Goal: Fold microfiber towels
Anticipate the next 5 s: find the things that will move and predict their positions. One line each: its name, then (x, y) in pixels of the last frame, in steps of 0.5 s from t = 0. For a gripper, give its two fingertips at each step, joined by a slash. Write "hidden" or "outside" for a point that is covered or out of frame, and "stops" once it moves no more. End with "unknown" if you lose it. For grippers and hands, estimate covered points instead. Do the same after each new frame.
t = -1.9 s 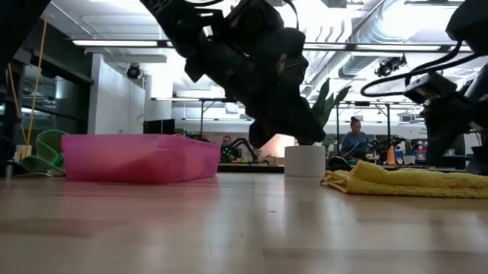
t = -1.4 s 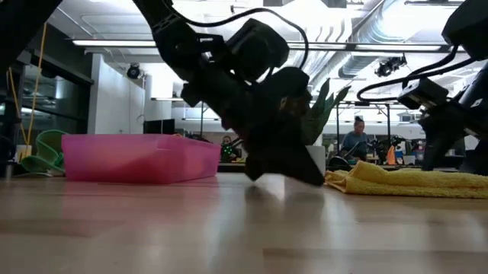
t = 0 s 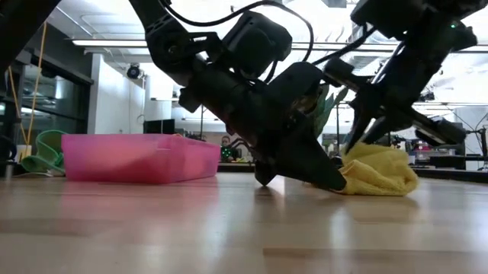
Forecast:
yellow microfiber towel: (366, 172) (360, 171) (359, 169) (356, 169) (351, 170) (347, 170) (343, 171) (342, 172) stops
robot's left gripper: (342, 166)/(342, 166) (343, 167)/(343, 167) (337, 173)/(337, 173) (320, 162)/(320, 162) (316, 74)/(316, 74) (336, 118)/(336, 118) (303, 163)/(303, 163) (320, 92)/(320, 92) (343, 134)/(343, 134) (343, 143)/(343, 143) (305, 54)/(308, 49)
robot's right gripper: (350, 155)/(350, 155) (333, 151)/(343, 158) (312, 124)/(338, 146) (345, 112)/(365, 129) (363, 131)/(364, 132) (428, 111)/(428, 111) (422, 107)/(422, 107) (417, 106)/(417, 106) (416, 105)/(416, 105) stops

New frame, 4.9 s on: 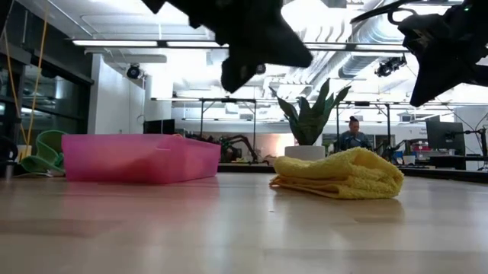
yellow microfiber towel: (341, 175) (341, 175) (341, 175) (343, 175) (346, 174) (344, 172) (316, 158) (256, 139) (196, 121) (191, 134) (179, 142)
robot's left gripper: (312, 46)/(313, 45) (288, 94)/(310, 61) (275, 121)/(305, 88) (276, 154)/(315, 130) (292, 182)/(326, 158) (307, 173)/(309, 171) (300, 118)/(300, 117) (241, 59)/(241, 59) (177, 88)/(177, 88) (182, 118)/(182, 118) (169, 125)/(169, 125)
robot's right gripper: (413, 104)/(413, 104) (413, 105)/(413, 105) (410, 103)/(410, 103) (409, 103)/(409, 103) (408, 103)/(408, 103) (408, 102)/(408, 102) (406, 101)/(406, 101) (403, 100)/(403, 100) stops

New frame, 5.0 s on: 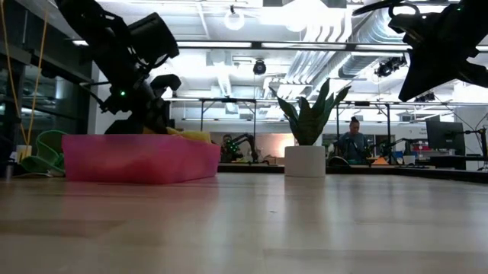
green microfiber towel: (55, 157) (55, 157) (55, 157) (55, 157) (55, 157) (55, 157) (55, 157) (55, 157) (55, 158) (90, 131) (163, 76)
robot's left gripper: (169, 125)/(169, 125) (170, 135)/(172, 132) (171, 139)/(179, 131) (167, 123)/(176, 115) (197, 24)/(200, 10) (142, 27)/(149, 22) (82, 82)/(85, 85) (64, 114)/(64, 120) (60, 125)/(60, 130) (111, 77)/(111, 77) outside
robot's right gripper: (401, 99)/(401, 99) (401, 99)/(401, 99) (401, 99)/(401, 99) (401, 99)/(401, 99) (392, 93)/(392, 93) (367, 75)/(367, 75) (366, 79)/(366, 79) stops

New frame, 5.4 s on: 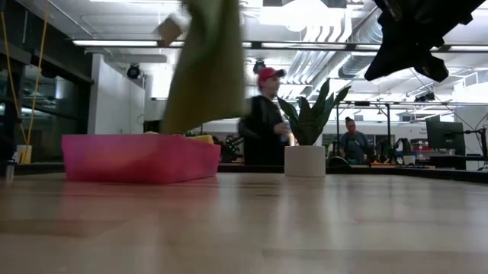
green microfiber towel: (206, 61) (416, 46) (398, 72) (380, 98) (351, 133) (348, 160) (347, 167) stops
robot's left gripper: outside outside outside outside outside (313, 101)/(313, 101) (301, 103)/(308, 99) (278, 77)/(286, 68) (250, 102)/(255, 98) (257, 136)/(261, 139) (255, 137)/(256, 138)
robot's right gripper: (367, 78)/(367, 78) (371, 61)/(371, 61) (373, 56)/(373, 56) (369, 58)/(369, 58) (367, 59)/(367, 59) (367, 59)/(367, 59) (364, 55)/(364, 55) (364, 55)/(364, 55) (366, 57)/(366, 57) stops

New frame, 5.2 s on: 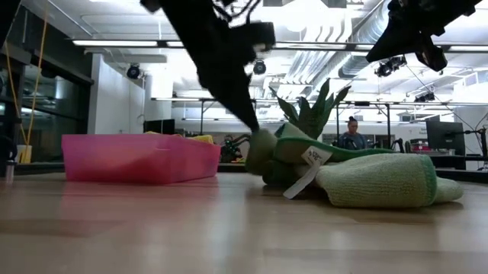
green microfiber towel: (347, 169) (345, 163) (343, 164) (343, 164) (343, 164) (326, 139) (300, 97) (298, 75) (317, 88) (311, 107) (306, 126)
robot's left gripper: (256, 116)/(256, 116) (256, 64)/(256, 64) (253, 71)/(253, 71) (253, 71)/(253, 71) (252, 73)/(252, 73) (213, 47)/(213, 47) outside outside outside (169, 40)/(169, 40) (97, 53)/(97, 53)
robot's right gripper: (368, 60)/(368, 60) (328, 18)/(328, 18) (324, 67)/(320, 78) (297, 146)/(288, 136) (289, 146)/(288, 144) (318, 77)/(318, 77) outside outside (407, 4)/(407, 4) (450, 7)/(450, 7) outside

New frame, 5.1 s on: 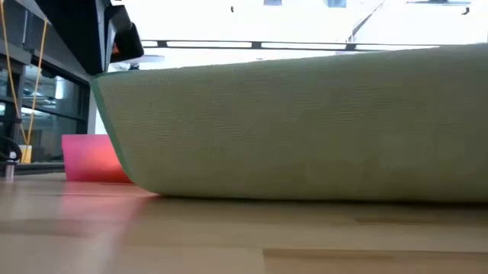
green microfiber towel: (305, 129) (304, 135) (332, 164) (351, 168) (353, 170) (354, 172) (353, 178) (351, 184) stops
robot's left gripper: (105, 53)/(105, 53) (46, 31)/(46, 31) (207, 86)/(207, 86) (237, 107)/(237, 107) (231, 137)/(231, 137) (232, 135)/(232, 135) (230, 133)/(233, 133) (237, 106)/(244, 104) (270, 58)/(277, 35) (266, 38)/(272, 9) outside
robot's right gripper: outside outside outside outside (486, 126)/(486, 126) (483, 126)/(483, 126) (475, 124)/outside outside outside outside outside

